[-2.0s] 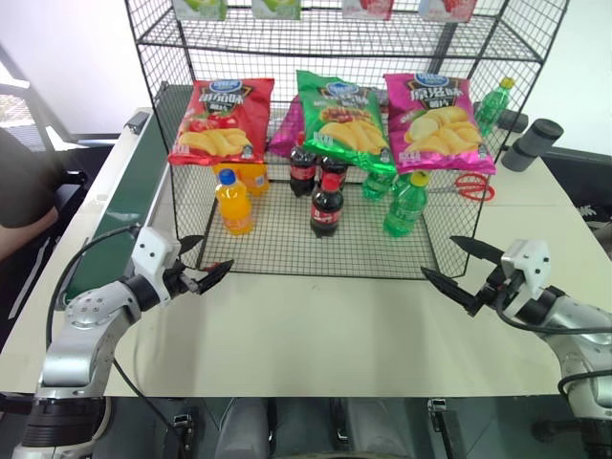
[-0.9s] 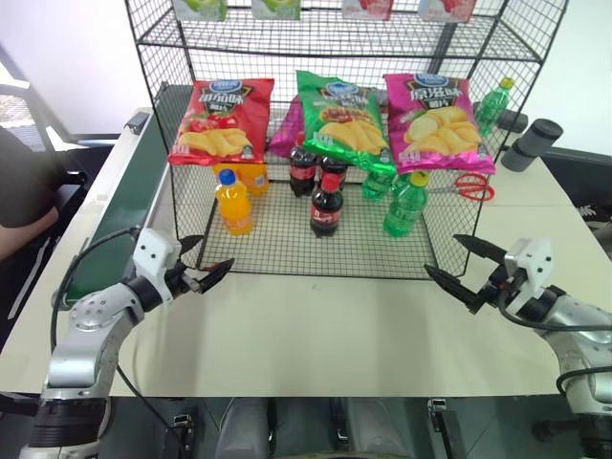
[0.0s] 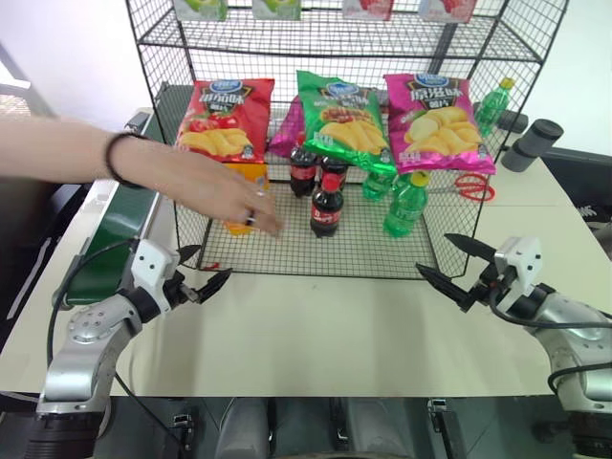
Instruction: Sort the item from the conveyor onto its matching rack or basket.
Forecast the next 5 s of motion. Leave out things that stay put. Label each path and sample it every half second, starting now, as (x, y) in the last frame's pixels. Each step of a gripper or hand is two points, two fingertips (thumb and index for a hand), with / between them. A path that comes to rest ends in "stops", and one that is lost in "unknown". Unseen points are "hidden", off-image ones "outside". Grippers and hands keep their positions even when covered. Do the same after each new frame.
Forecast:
cola bottle with red cap: (326, 207) (326, 207) (240, 175) (127, 113) (146, 71) (149, 83) (149, 94) (138, 111) (129, 130) (115, 153) (100, 177)
left gripper: (202, 246)/(233, 268) (201, 244)/(232, 267) (200, 240)/(232, 262) (181, 234)/(216, 252) (133, 223)/(175, 230) (99, 226)/(142, 223) (80, 228)/(122, 220) (94, 230)/(138, 226) (94, 231)/(138, 227) (86, 230)/(131, 224) (78, 230)/(126, 226)
right gripper: (444, 234)/(415, 264) (438, 229)/(410, 258) (431, 224)/(403, 253) (424, 219)/(397, 249) (418, 218)/(391, 249) (387, 218)/(364, 251) (366, 219)/(344, 253) (363, 221)/(340, 255) (359, 222)/(336, 257) (358, 227)/(337, 264) (355, 230)/(334, 266)
human hand: (261, 205)/(283, 222) (325, 178)/(352, 169) (205, 132)/(231, 137) (61, 49)/(98, 45) (120, 41)/(135, 33) outside outside outside outside outside outside

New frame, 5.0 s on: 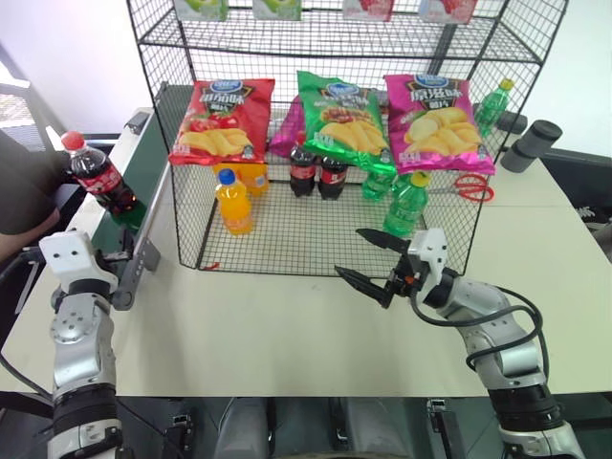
cola bottle with red cap: (100, 177) (84, 193) (66, 205) (153, 201) (288, 256) (318, 266) (322, 245) (326, 218) (321, 207) (316, 207) (316, 207)
left gripper: (78, 230)/(126, 226) (69, 226)/(115, 220) (62, 220)/(105, 213) (153, 214)/(191, 226) (290, 258)/(305, 287) (317, 260)/(328, 300) (291, 251)/(310, 287) (259, 241)/(287, 270) (247, 235)/(278, 262) (249, 234)/(280, 262) (236, 232)/(267, 258)
right gripper: (355, 230)/(334, 266) (351, 233)/(331, 270) (346, 237)/(327, 275) (339, 236)/(321, 274) (324, 237)/(307, 275) (323, 244)/(306, 281) (329, 228)/(307, 253) (337, 204)/(311, 220) (334, 196)/(305, 208) (336, 192)/(302, 218) (398, 210)/(366, 238)

